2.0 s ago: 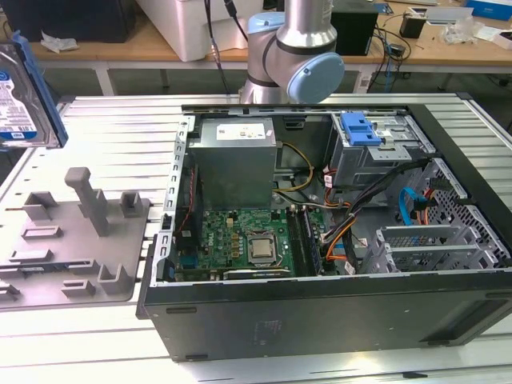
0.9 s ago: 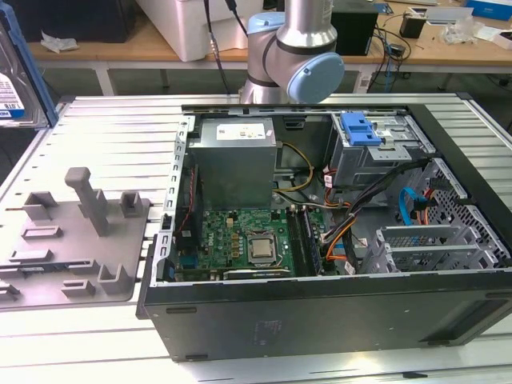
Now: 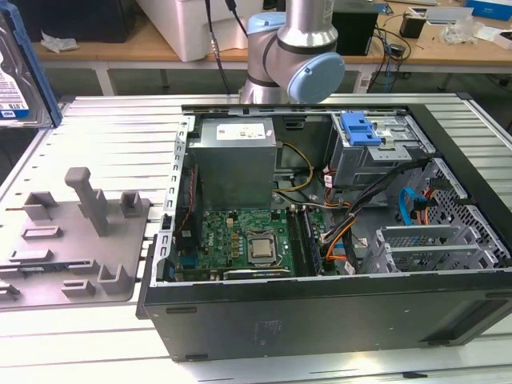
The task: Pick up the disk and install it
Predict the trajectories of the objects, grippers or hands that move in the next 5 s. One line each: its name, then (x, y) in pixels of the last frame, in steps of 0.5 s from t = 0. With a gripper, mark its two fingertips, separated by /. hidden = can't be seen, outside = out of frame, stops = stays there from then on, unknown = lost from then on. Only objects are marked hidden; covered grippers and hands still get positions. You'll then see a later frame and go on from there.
hard disk in blue caddy: (2, 72) (20, 74) (33, 76) (48, 78) (67, 81) (85, 83) (101, 86) (114, 88) (130, 90) (153, 93) (176, 96)
gripper: outside outside (1, 43)/outside (15, 44)/(3, 52) (36, 46)/(26, 55) (54, 49)/(45, 57) (70, 50)/(62, 60) (90, 53)/(82, 62) (107, 55)/(101, 64) (132, 58)/(126, 68) (150, 60)/(146, 70)

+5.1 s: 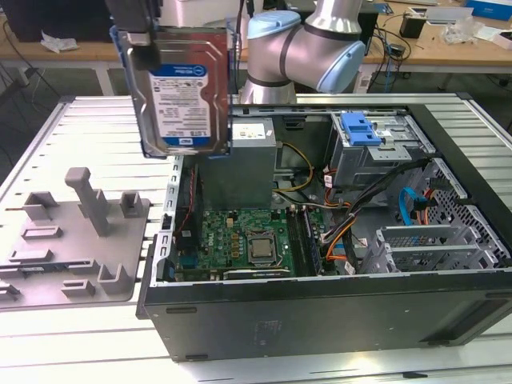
hard disk in blue caddy: (181, 97) (204, 100) (236, 106) (268, 112) (295, 118) (326, 126) (352, 134) stops
gripper: (154, 61)/(150, 71) (180, 65)/(178, 75) (209, 69)/(209, 80) (245, 75)/(246, 87) (271, 80)/(274, 92) (307, 88)/(313, 101) (329, 94)/(337, 108) stops

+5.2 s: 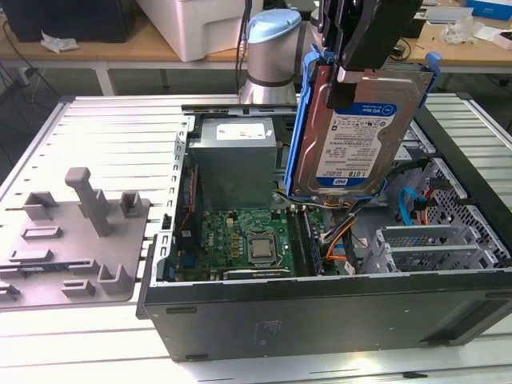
hard disk in blue caddy: (354, 134) (356, 134) (359, 134) (361, 134) (364, 134) (366, 135) (368, 137) (370, 139) (372, 141) (380, 144) (391, 146)
gripper: (330, 94)/(338, 108) (330, 94)/(338, 108) (332, 94)/(340, 108) (336, 95)/(344, 108) (339, 96)/(348, 109) (341, 98)/(350, 112) (342, 99)/(350, 114) (342, 99)/(350, 115) (345, 103)/(353, 118) (354, 104)/(363, 120) (368, 107)/(378, 123)

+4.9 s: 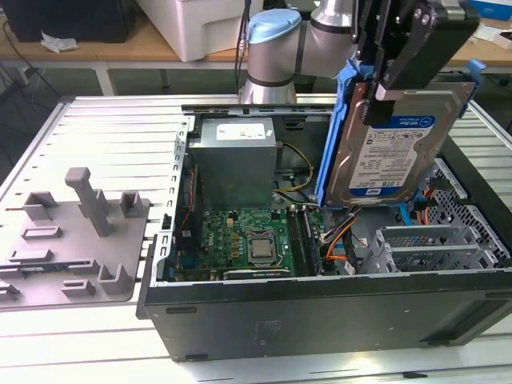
hard disk in blue caddy: (389, 146) (400, 148) (413, 151) (426, 155) (442, 160) (454, 164) (464, 168) (471, 170) (474, 172) stops
gripper: (365, 106)/(376, 123) (376, 108)/(387, 125) (387, 110)/(399, 127) (403, 114)/(415, 132) (419, 118)/(433, 136) (433, 124)/(448, 142) (444, 127)/(460, 146) (452, 129)/(467, 149) (455, 131)/(470, 151) (457, 133)/(472, 152) (456, 135)/(470, 155)

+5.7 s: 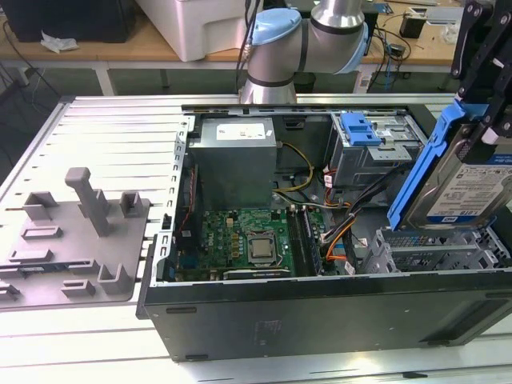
hard disk in blue caddy: (476, 178) (475, 178) (474, 179) (473, 180) (472, 182) (471, 185) stops
gripper: (455, 138)/(469, 157) (456, 140)/(470, 159) (455, 141)/(469, 161) (453, 142)/(466, 161) (452, 145)/(465, 164) (450, 148)/(463, 167) (449, 149)/(462, 168) stops

